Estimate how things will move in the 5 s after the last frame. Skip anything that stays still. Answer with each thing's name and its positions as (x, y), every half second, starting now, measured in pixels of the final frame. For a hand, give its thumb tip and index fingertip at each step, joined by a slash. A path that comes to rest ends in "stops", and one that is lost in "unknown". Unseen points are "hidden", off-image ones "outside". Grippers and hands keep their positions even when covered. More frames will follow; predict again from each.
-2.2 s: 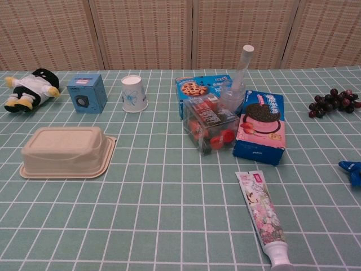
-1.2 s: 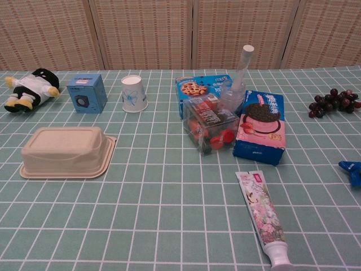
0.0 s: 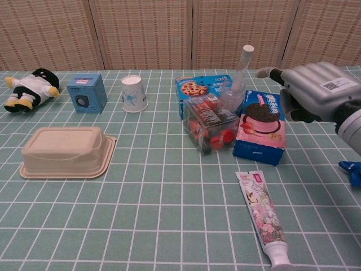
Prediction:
clear test tube with white stopper: (238, 80) (234, 80) (230, 79) (229, 79) (231, 80) (231, 80) (231, 80) (233, 81) (239, 81) (244, 76) (245, 62)
five-fingered robot hand: (287, 116)/(258, 75) (271, 119)/(243, 80) (262, 116)/(235, 78) (262, 103)/(238, 67) (260, 90)/(245, 52) (240, 86)/(236, 53) (229, 86)/(227, 65) (225, 88)/(226, 77) (229, 83)/(233, 79) (231, 72)/(239, 70) (230, 56)/(239, 56)

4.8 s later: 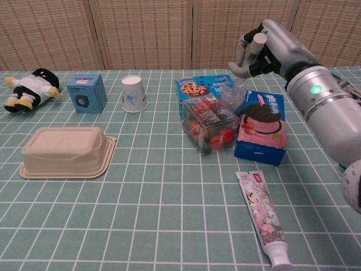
clear test tube with white stopper: (245, 69) (246, 50) (239, 43) (237, 53) (241, 47) (232, 58) (242, 61) (239, 64) (257, 72) (245, 67) (257, 75)
five-fingered robot hand: (230, 64)/(239, 64) (229, 43)/(240, 44) (222, 28)/(236, 28) (217, 41)/(232, 41) (215, 46)/(231, 46) (210, 38)/(228, 38) (215, 54)/(233, 53) (213, 51)/(231, 49) (231, 72)/(247, 70) (221, 55)/(238, 54) (230, 73)/(246, 72)

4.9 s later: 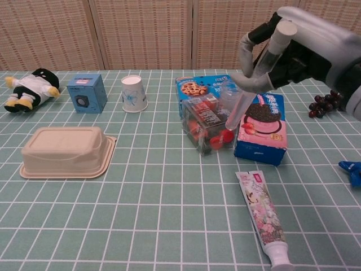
clear test tube with white stopper: (259, 76) (250, 70) (252, 45) (261, 24) (274, 19) (279, 23) (268, 35) (261, 42) (256, 49) (252, 55) (246, 62)
five-fingered robot hand: (232, 76)/(248, 75) (224, 64)/(241, 63) (230, 32)/(246, 31) (245, 7)/(261, 6) (259, 2)/(274, 1) (265, 11)/(278, 8) (254, 24)/(266, 22) (248, 33)/(259, 30) (245, 39)/(255, 36) (240, 43)/(250, 40) (235, 53)/(244, 50)

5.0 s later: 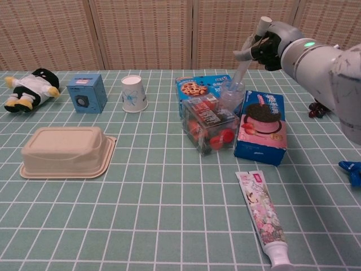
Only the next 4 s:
clear test tube with white stopper: (246, 62) (238, 69) (237, 75) (237, 78) (239, 79) stops
five-fingered robot hand: (235, 53)/(244, 50) (226, 62)/(235, 58) (221, 68)/(229, 55) (220, 69)/(228, 46) (240, 67)/(246, 34) (279, 69)/(280, 24) outside outside outside

